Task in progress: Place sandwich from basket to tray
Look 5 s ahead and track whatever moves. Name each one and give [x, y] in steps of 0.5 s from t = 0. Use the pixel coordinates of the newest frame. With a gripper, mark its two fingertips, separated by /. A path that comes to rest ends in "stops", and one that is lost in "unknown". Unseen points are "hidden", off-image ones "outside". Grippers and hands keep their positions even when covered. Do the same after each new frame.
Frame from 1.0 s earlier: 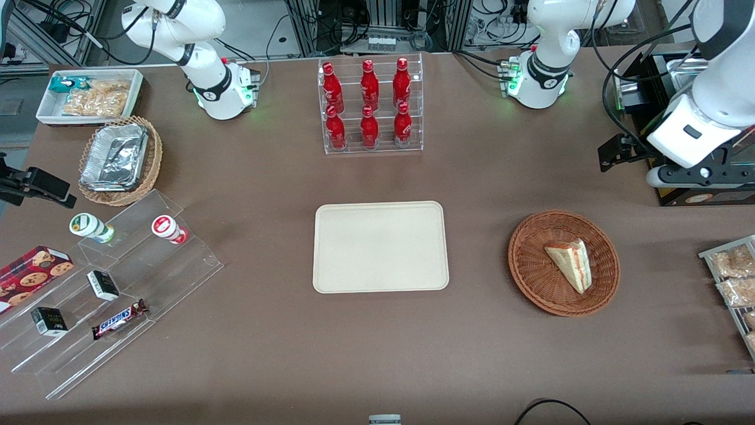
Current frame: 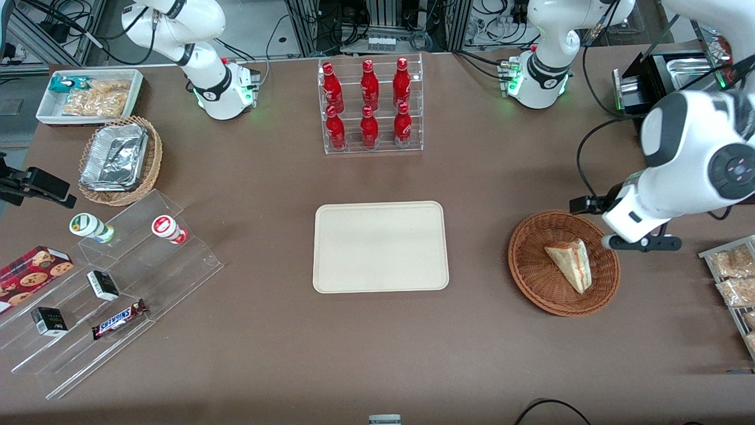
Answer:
triangular sandwich: [571, 263] [571, 263] [571, 263] [571, 263] [571, 263] [570, 263] [537, 259] [483, 252] [419, 247] [389, 250] [386, 249]
gripper: [575, 211]/[614, 211] [558, 233]/[593, 232] [563, 246]/[596, 239] [562, 261]/[588, 245] [558, 262]/[579, 248] [566, 259]/[571, 256] [545, 239]/[550, 237] [477, 232]/[483, 232] [417, 230]/[422, 229] [388, 236]/[393, 235] [384, 236]/[389, 236]

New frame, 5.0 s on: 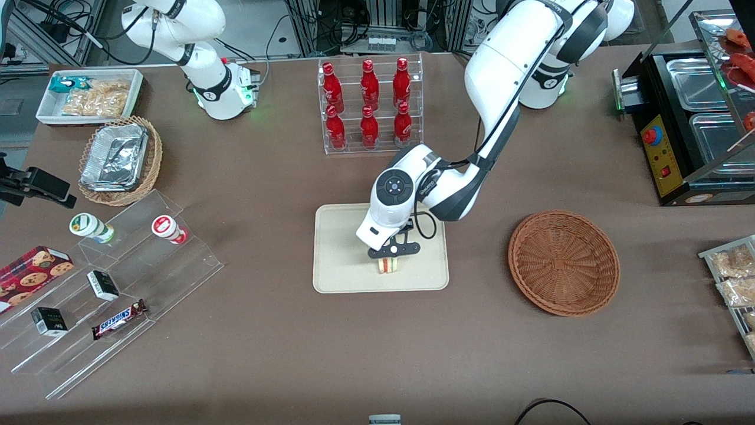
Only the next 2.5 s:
gripper: [384, 236]/[389, 235] [373, 239]/[396, 236] [376, 227]/[409, 222] [422, 220]/[458, 212] [493, 217]/[533, 210] [558, 189]/[602, 189]

